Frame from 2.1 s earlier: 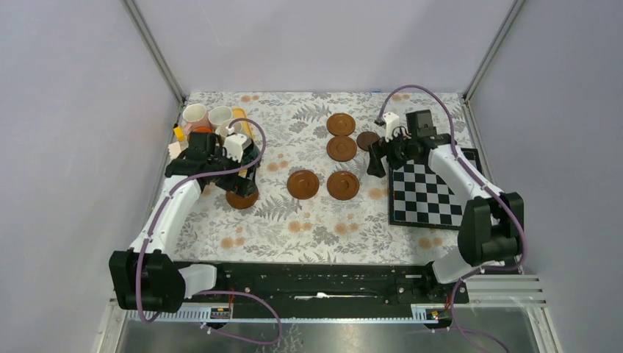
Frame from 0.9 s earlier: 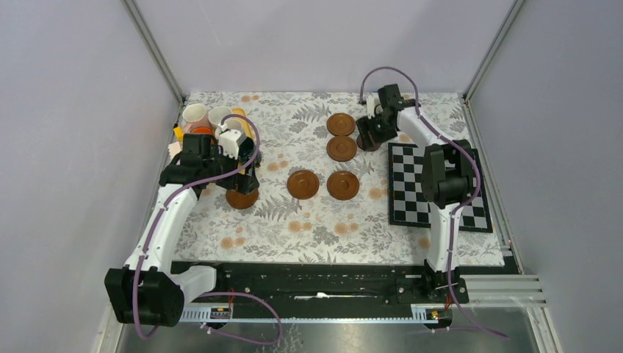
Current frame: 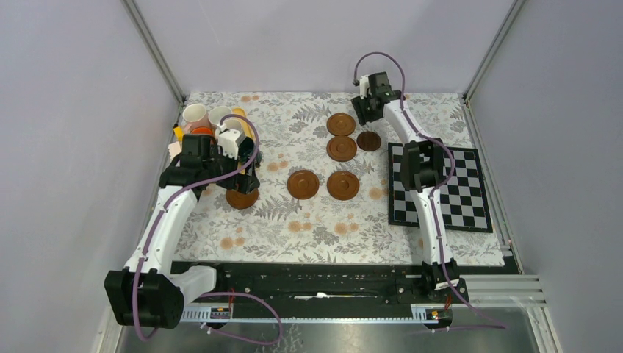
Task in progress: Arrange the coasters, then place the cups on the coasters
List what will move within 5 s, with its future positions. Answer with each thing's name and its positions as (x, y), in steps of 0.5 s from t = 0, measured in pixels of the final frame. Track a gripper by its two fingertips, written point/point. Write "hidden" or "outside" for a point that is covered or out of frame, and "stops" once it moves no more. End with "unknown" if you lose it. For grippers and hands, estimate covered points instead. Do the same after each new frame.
brown wooden coaster: (341, 124) (341, 124) (326, 127) (321, 128) stops
small dark brown coaster: (368, 141) (368, 141) (368, 141) (368, 141) (368, 141) (368, 141) (367, 140) (363, 135) (358, 129) stops
robot's right gripper: (359, 123)/(372, 117) (356, 124)/(368, 117) (343, 128)/(353, 120) (341, 134)/(354, 127) (354, 145)/(367, 140) (365, 157)/(378, 152) (371, 152)/(383, 146) (363, 143)/(374, 137) (359, 138)/(370, 132) (356, 129)/(370, 122) (333, 130)/(347, 120)

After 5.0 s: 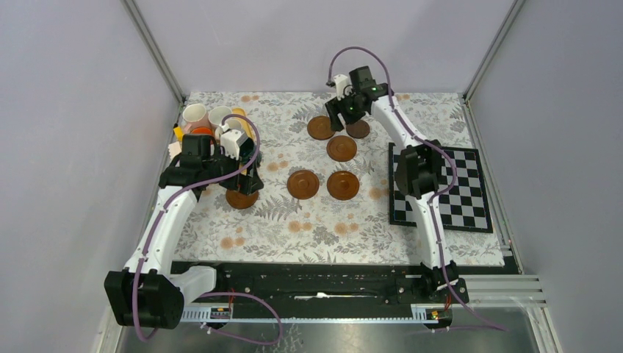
brown wooden coaster: (341, 148) (341, 148) (341, 148) (342, 148) (349, 154) (352, 155) stops
robot's left gripper: (241, 175)/(263, 184) (241, 175)/(263, 185) (241, 175)/(263, 185) (242, 175)/(264, 185) (242, 175)/(264, 185) (242, 175)/(264, 185) (243, 176)/(264, 186) (250, 184)/(271, 197) (275, 194)/(291, 208) (284, 196)/(302, 206) (291, 191)/(310, 196)
robot's right gripper: (332, 130)/(346, 121) (330, 142)/(346, 132) (324, 143)/(340, 132) (325, 145)/(339, 135) (332, 153)/(344, 141) (335, 153)/(344, 140) (339, 159)/(349, 144) (337, 139)/(353, 126) (364, 142)/(385, 134) (365, 149)/(386, 141) (370, 145)/(391, 137)

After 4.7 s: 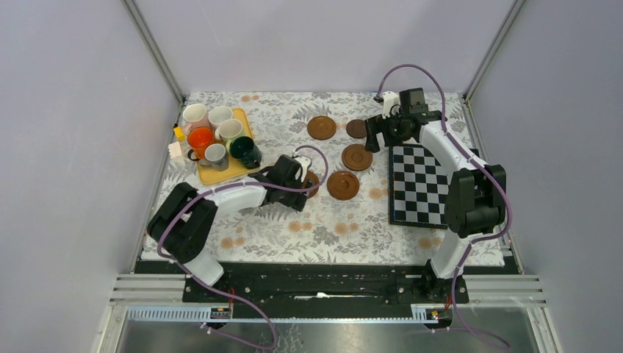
brown wooden coaster: (304, 183) (302, 174) (299, 164) (297, 160) (297, 160) hidden hidden hidden hidden hidden hidden
robot's left gripper: (286, 196)/(303, 204) (291, 185)/(311, 188) (282, 169)/(303, 166) (278, 156)/(296, 155) (280, 169)/(304, 169) (285, 176)/(307, 176) (283, 161)/(302, 160) (280, 150)/(299, 148) (281, 143)/(300, 142) (280, 142)/(299, 140) (277, 140)/(299, 138)

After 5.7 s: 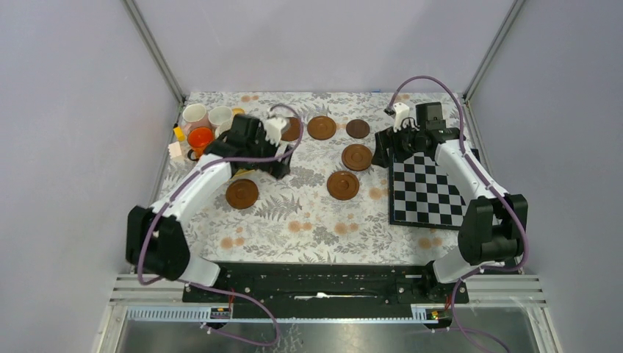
brown wooden coaster: (241, 194) (241, 194) (241, 194) (247, 194) (264, 190) (282, 181) (295, 175) hidden hidden hidden hidden
robot's left gripper: (268, 157)/(289, 171) (224, 197)/(240, 215) (212, 201)/(223, 219) (222, 197)/(231, 214) (256, 196)/(262, 213) (273, 189)/(285, 203) (274, 180)/(290, 190) (294, 180)/(306, 191) (303, 195)/(308, 201) (301, 183)/(307, 188) (299, 174)/(304, 179)
robot's right gripper: (373, 162)/(392, 152) (371, 173)/(388, 163) (371, 173)/(388, 162) (371, 173)/(388, 162) (371, 173)/(388, 163) (373, 182)/(390, 172) (373, 187)/(391, 176) (372, 190)/(389, 178) (371, 192)/(388, 181) (369, 196)/(386, 184) (363, 199)/(380, 186)

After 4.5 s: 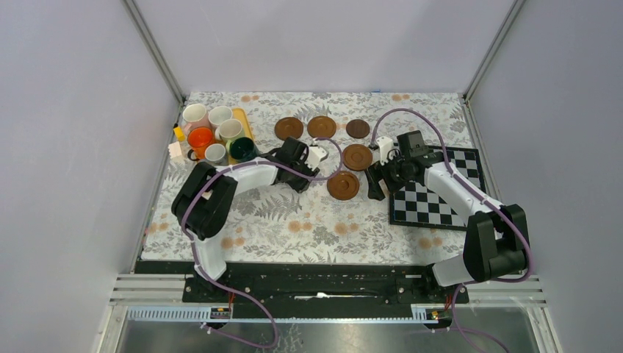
brown wooden coaster: (343, 185) (343, 185) (343, 185) (341, 184) (331, 177) (327, 174) (327, 170) (327, 169) (326, 167) hidden hidden
robot's left gripper: (301, 182)/(306, 188) (299, 174)/(305, 180) (288, 153)/(303, 165) (256, 138)/(276, 147) (253, 138)/(273, 146) (253, 138)/(273, 146) (253, 141)/(273, 149) (254, 143)/(273, 151) (254, 148)/(273, 155) stops
robot's right gripper: (369, 196)/(386, 184) (363, 200)/(380, 187) (359, 206)/(374, 193) (349, 206)/(362, 193) (334, 200)/(345, 187) (331, 192)/(343, 182) (331, 183)/(344, 174) (329, 191)/(340, 182) (325, 188)/(333, 182) (322, 181)/(330, 176) (318, 177)/(327, 171)

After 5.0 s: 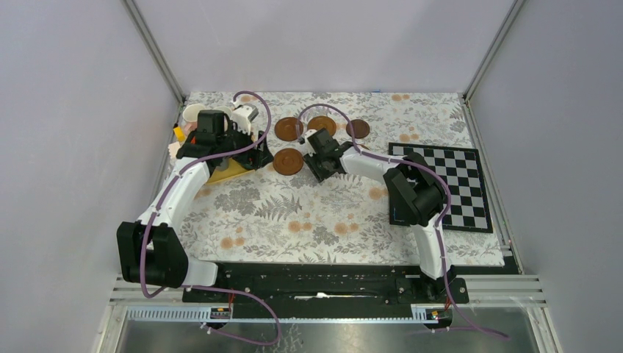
robot's right gripper: (318, 177)/(327, 171) (329, 163)/(340, 153) (341, 155)/(350, 141) (340, 160)/(346, 142) (339, 162)/(343, 142) (340, 166)/(342, 146) (341, 168)/(342, 149) (343, 168)/(344, 150) (343, 168)/(344, 151) (339, 169)/(339, 152) (338, 169)/(338, 151)

